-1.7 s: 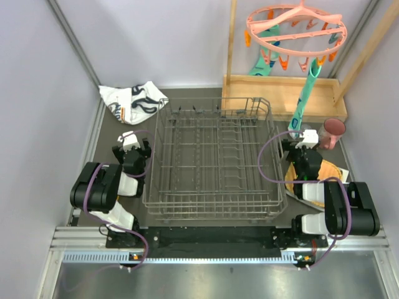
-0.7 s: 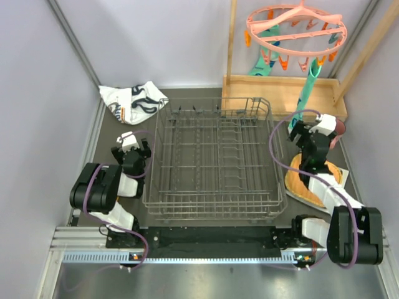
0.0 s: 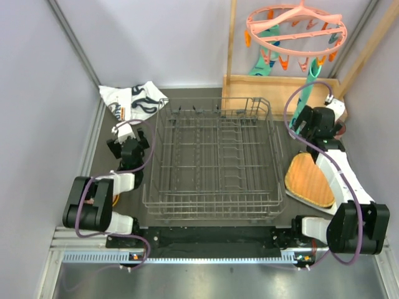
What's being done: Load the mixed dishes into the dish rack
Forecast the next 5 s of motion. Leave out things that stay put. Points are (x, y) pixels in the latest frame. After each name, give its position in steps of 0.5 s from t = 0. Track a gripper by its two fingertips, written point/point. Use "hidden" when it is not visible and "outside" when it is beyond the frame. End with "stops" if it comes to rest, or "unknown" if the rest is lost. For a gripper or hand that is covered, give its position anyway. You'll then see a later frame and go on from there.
robot's left gripper: (119, 143)/(138, 136) (112, 148)/(129, 135) (113, 136)/(133, 124) (121, 136)/(141, 127) (124, 138)/(145, 132) (124, 140)/(145, 134) (125, 126)/(146, 120) (126, 129)/(147, 123) (126, 131)/(147, 126) (126, 133)/(148, 127) (127, 135)/(148, 129)
robot's right gripper: (299, 124)/(320, 134) (298, 123)/(317, 136) (304, 130)/(322, 145) (307, 129)/(324, 144) (304, 131)/(321, 145) (307, 135)/(324, 150) (306, 140)/(323, 156) (291, 158)/(308, 171) (288, 161)/(306, 171) (290, 161)/(307, 169) (294, 162)/(303, 166)

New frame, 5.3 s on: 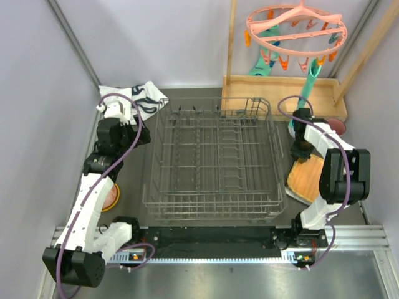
robot's right gripper: (298, 161)/(302, 162) (299, 158)/(300, 158) (300, 152)/(300, 152) (293, 149)/(307, 156) (292, 157)/(307, 163) (292, 158)/(306, 162) (295, 158)/(307, 160) (298, 159)/(308, 160) (299, 161)/(306, 162) (301, 161)/(306, 162) (299, 156)/(304, 157)

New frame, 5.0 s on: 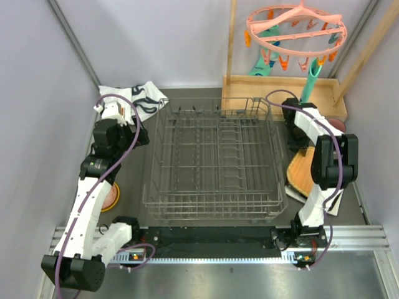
orange woven square plate: (315, 174) (312, 172) (311, 165) (307, 156) (305, 148) (301, 137) (296, 123) (290, 110) (271, 112) (260, 112) (249, 112)
robot's left gripper: (124, 136)/(146, 131) (124, 136)/(146, 131) (124, 136)/(146, 131) (126, 136)/(147, 131) (127, 136)/(148, 130) (138, 131)/(157, 126) (147, 123)/(163, 118) (152, 120)/(167, 115) (164, 113)/(174, 108) (190, 119)/(198, 116) (210, 122)/(212, 119)
robot's right gripper: (299, 154)/(304, 155) (299, 149)/(303, 150) (301, 141)/(304, 142) (304, 135)/(306, 136) (307, 127)/(309, 128) (314, 110)/(316, 110) (308, 99)/(310, 99) (301, 95)/(303, 96) (278, 99)/(279, 99) (265, 96)/(267, 96) (262, 94)/(263, 95)

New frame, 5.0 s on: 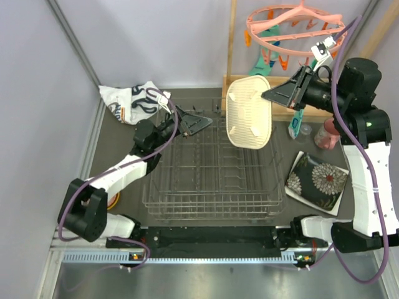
orange woven square plate: (249, 112) (244, 113) (247, 113) (249, 112) (249, 109) (248, 104) (244, 110) (238, 120) (241, 122) (231, 108) (216, 88)
robot's left gripper: (210, 122)/(212, 119) (218, 121)/(216, 119) (234, 120)/(231, 116) (235, 118)/(232, 115) (232, 114)/(229, 109) (228, 111)/(226, 107) (225, 115)/(222, 113) (227, 117)/(225, 115) (228, 118)/(227, 117) (229, 120)/(228, 119) (223, 108)/(222, 108)
robot's right gripper: (262, 94)/(263, 95) (259, 94)/(259, 94) (259, 94)/(259, 94) (260, 93)/(261, 94) (262, 90)/(263, 91) (261, 83)/(261, 83) (248, 91)/(248, 92) (254, 93)/(255, 93) (259, 95)/(260, 96) (267, 94)/(269, 97) (283, 92)/(291, 98)

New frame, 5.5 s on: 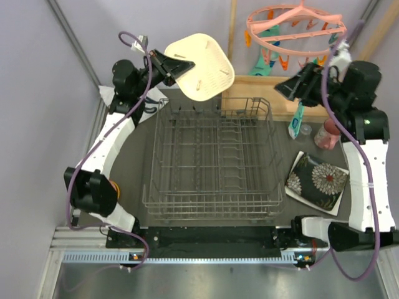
orange woven square plate: (200, 67) (188, 71) (190, 92) (193, 98) (192, 108) (194, 109) (197, 115) (205, 96) (225, 89) (226, 95) (209, 117)
robot's left gripper: (194, 64)/(194, 63) (184, 64)/(185, 63) (186, 84)/(187, 83) (188, 90)/(188, 89) (187, 102)/(188, 100) (188, 99)/(188, 98) (189, 105)/(189, 103) (189, 104)/(192, 87) (176, 88)/(173, 67) (168, 92)/(164, 71) (158, 90)/(155, 69)
robot's right gripper: (276, 86)/(290, 90) (228, 119)/(245, 108) (203, 122)/(219, 107) (183, 131)/(196, 115) (180, 125)/(188, 114) (191, 124)/(200, 114) (201, 119)/(202, 118) (215, 106)/(216, 105) (241, 98)/(242, 98) (243, 99)/(244, 98) (226, 116)/(227, 115)

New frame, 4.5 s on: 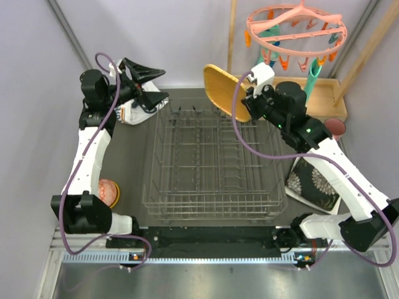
orange woven square plate: (228, 93) (209, 116) (199, 142) (191, 155) (186, 160) (182, 161) (183, 165) (183, 167) stops
robot's left gripper: (168, 92)/(164, 71) (158, 90)/(155, 69) (150, 85)/(147, 64) (150, 84)/(147, 64) (150, 83)/(147, 63) (151, 86)/(148, 66) stops
robot's right gripper: (243, 99)/(244, 98) (226, 116)/(227, 115) (220, 142)/(220, 141) (213, 158)/(214, 157) (203, 157)/(204, 156) (200, 159)/(200, 158) (199, 162)/(199, 161) (199, 162)/(200, 161) (202, 169)/(203, 165) (202, 165)/(203, 164) (205, 164)/(206, 163)

